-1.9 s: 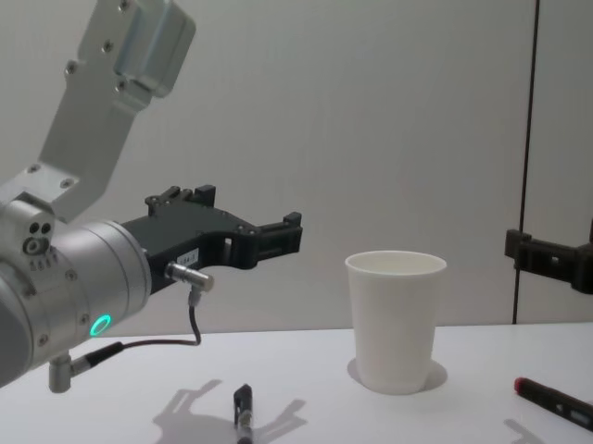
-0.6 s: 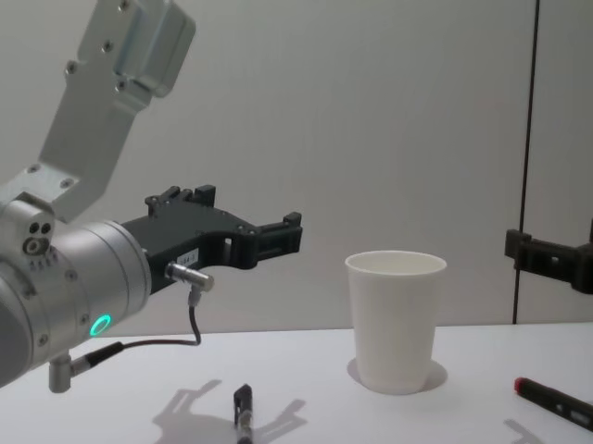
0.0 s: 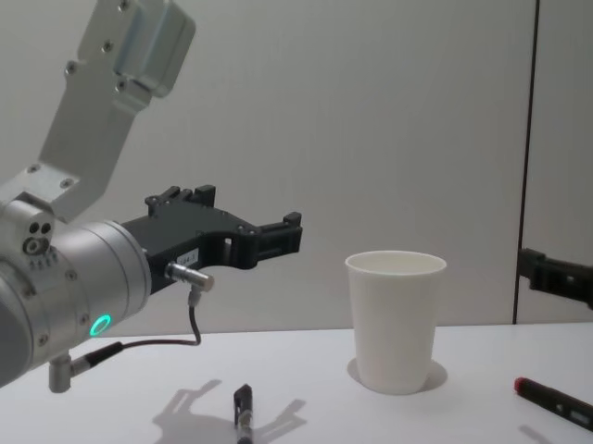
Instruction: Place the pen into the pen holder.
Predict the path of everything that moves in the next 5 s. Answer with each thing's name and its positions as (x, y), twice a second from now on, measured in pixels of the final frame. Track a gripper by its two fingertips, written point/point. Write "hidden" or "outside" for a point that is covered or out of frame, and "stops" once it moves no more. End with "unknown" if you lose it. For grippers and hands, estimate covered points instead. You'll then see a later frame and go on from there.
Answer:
black marker with red ends: (567, 409) (567, 409) (567, 409) (567, 409) (567, 409) (567, 409) (567, 409) (567, 409) (567, 409) (575, 408) (586, 401)
right gripper: (524, 260)/(591, 250) outside outside outside (588, 380)/(591, 372) (574, 411)/(591, 398) (562, 417)/(591, 404) (560, 418)/(591, 405) (565, 419)/(591, 406) (582, 416)/(591, 406) (591, 415)/(591, 407)

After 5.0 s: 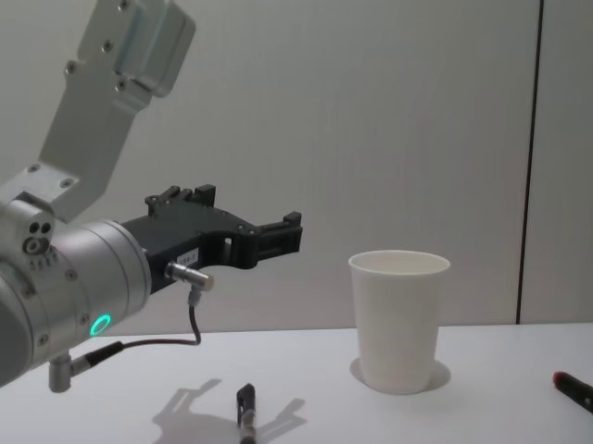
black marker with red ends: (586, 401) (582, 398) (576, 338) (562, 256) (528, 178) (477, 157) (425, 137) (394, 150) (376, 186) (368, 241) (379, 282)
right gripper: (591, 415)/(591, 407) (591, 410)/(591, 401) (573, 348)/(591, 340) (554, 257)/(576, 246) (516, 173)/(539, 162) (462, 149)/(485, 139) (408, 126)/(430, 116) (375, 138)/(397, 128) (357, 174)/(377, 163) (340, 200)/(366, 186) (326, 216)/(370, 190)

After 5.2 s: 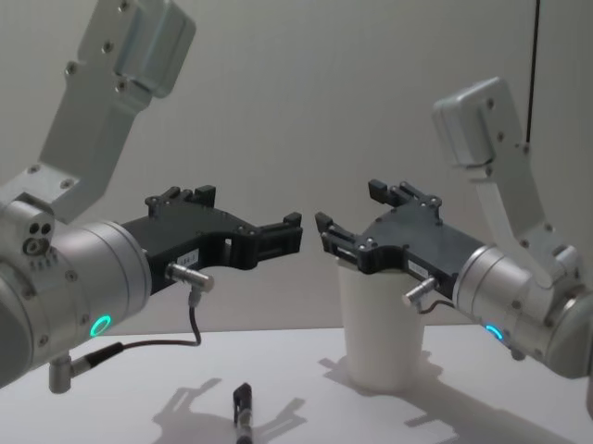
left gripper: (209, 193)/(295, 221) (209, 193)/(295, 221) (209, 193)/(295, 221) (209, 193)/(295, 221) (209, 193)/(295, 221) (209, 193)/(295, 221) (211, 196)/(296, 223) (202, 211)/(289, 236) (186, 249)/(277, 272) (188, 299)/(282, 320) (202, 351)/(299, 368)
right gripper: (321, 221)/(374, 189) (324, 194)/(392, 157) (356, 156)/(428, 122) (394, 153)/(470, 123) (436, 181)/(515, 158) (490, 220)/(572, 204) (508, 237)/(591, 225) stops

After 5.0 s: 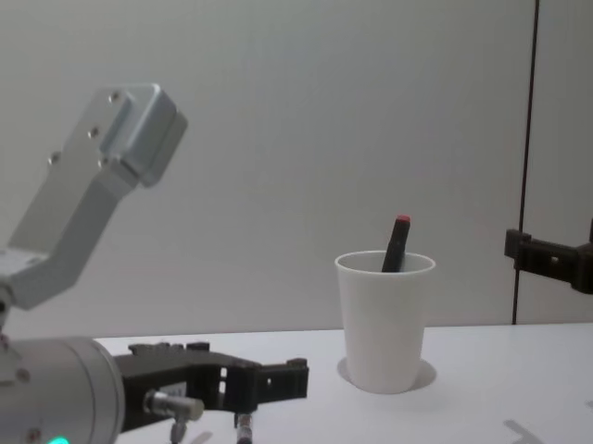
black retractable pen: (245, 426) (245, 426) (245, 426) (245, 426) (245, 426) (245, 426) (245, 426) (245, 426) (245, 426) (245, 427) (261, 428)
left gripper: (202, 351)/(299, 368) (201, 367)/(301, 383) (200, 384)/(302, 398) (208, 394)/(309, 410) (214, 407)/(315, 426) (214, 419)/(310, 435) (213, 427)/(301, 438) (218, 428)/(287, 438) (225, 429)/(280, 438) (234, 430)/(277, 438) (254, 433)/(278, 438)

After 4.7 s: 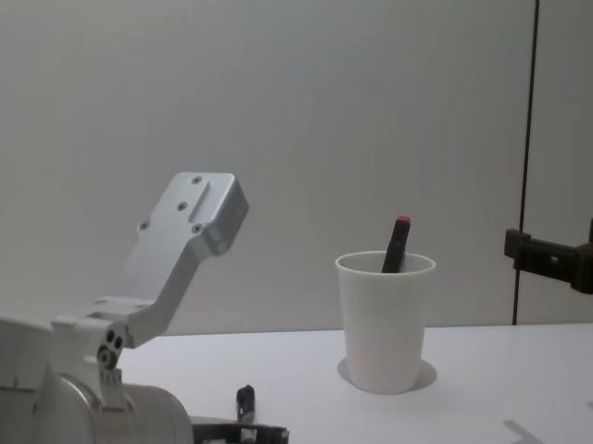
black retractable pen: (247, 427) (271, 428) (229, 381) (188, 334) (145, 241) (172, 184) (253, 167) (332, 153) (383, 151) (400, 150) (405, 150)
left gripper: (244, 432)/(276, 438) (261, 433)/(279, 438) (222, 384)/(239, 388) (183, 335)/(199, 339) (135, 241)/(151, 244) (163, 182)/(178, 187) (240, 167)/(256, 172) (316, 154)/(334, 160) (364, 153)/(385, 158) (380, 152)/(402, 157) (385, 152)/(407, 157)
right gripper: (511, 240)/(591, 228) (511, 240)/(591, 228) (511, 240)/(591, 228) (511, 240)/(591, 228) (511, 240)/(591, 228) (511, 240)/(591, 228) (511, 240)/(591, 228) (511, 240)/(591, 228) (510, 240)/(591, 228) (508, 226)/(589, 222) (514, 180)/(581, 203)

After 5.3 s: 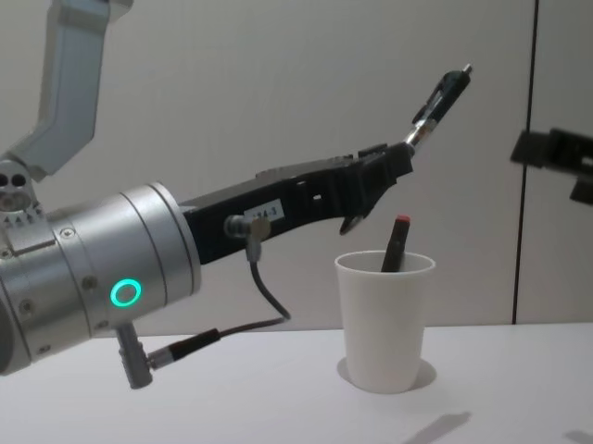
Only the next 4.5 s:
black retractable pen: (407, 150) (407, 150) (407, 150) (407, 150) (407, 150) (407, 150) (407, 152) (411, 158) (417, 164) (418, 159)
left gripper: (387, 152)/(409, 157) (387, 152)/(409, 157) (387, 152)/(409, 157) (387, 152)/(409, 157) (387, 152)/(409, 157) (387, 152)/(409, 157) (388, 153)/(409, 159) (385, 153)/(415, 158) (378, 153)/(427, 155) (362, 157)/(448, 155)
right gripper: (518, 148)/(576, 190) (492, 77)/(529, 157) (446, 58)/(483, 151) (409, 77)/(453, 162) (389, 94)/(434, 168) (385, 113)/(422, 166) (394, 129)/(415, 155) (398, 134)/(414, 153) (400, 137)/(416, 154) (401, 132)/(418, 149)

